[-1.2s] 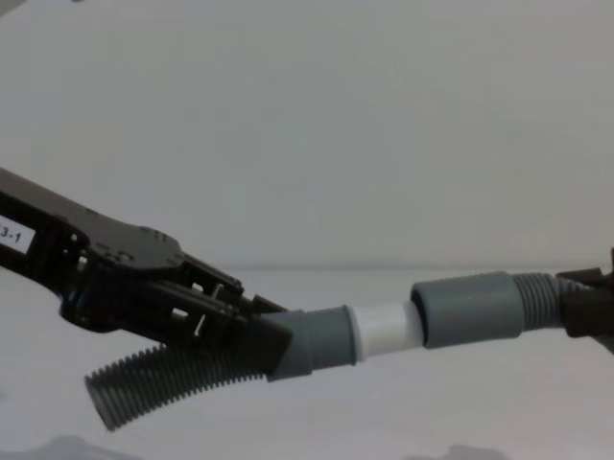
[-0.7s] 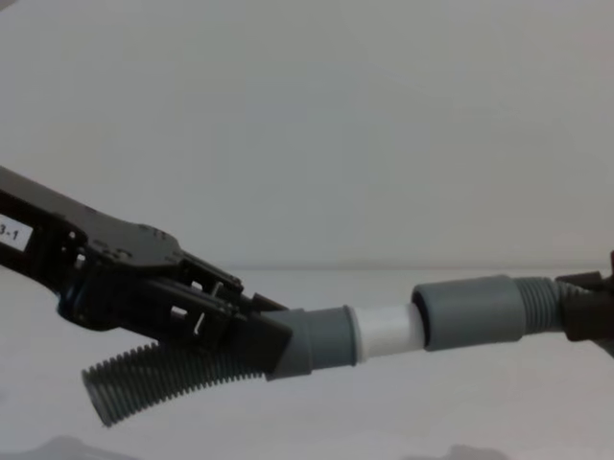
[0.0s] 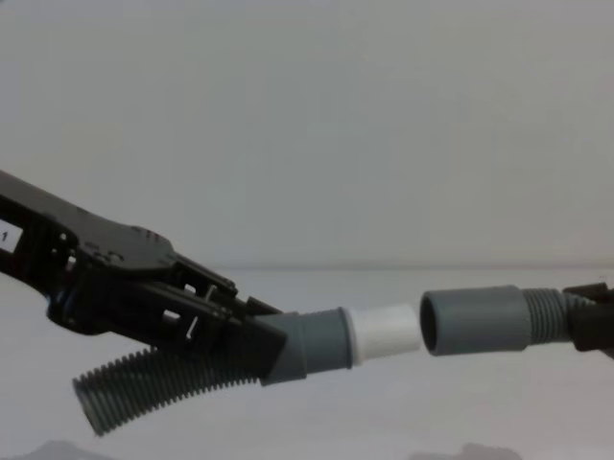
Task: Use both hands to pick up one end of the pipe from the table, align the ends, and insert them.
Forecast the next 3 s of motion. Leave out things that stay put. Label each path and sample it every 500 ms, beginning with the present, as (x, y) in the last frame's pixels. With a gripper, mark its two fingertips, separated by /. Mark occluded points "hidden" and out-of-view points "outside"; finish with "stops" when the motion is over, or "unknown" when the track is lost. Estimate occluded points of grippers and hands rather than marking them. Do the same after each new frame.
gray hose with socket: (531, 321) (535, 325) (532, 327) (522, 326) (512, 326) (506, 329) (502, 332)
right gripper: (572, 330)/(565, 300) (578, 335)/(570, 304) (575, 336)/(567, 304) (561, 334)/(553, 301) (547, 332)/(539, 299) (538, 335)/(529, 302) (534, 339)/(524, 305)

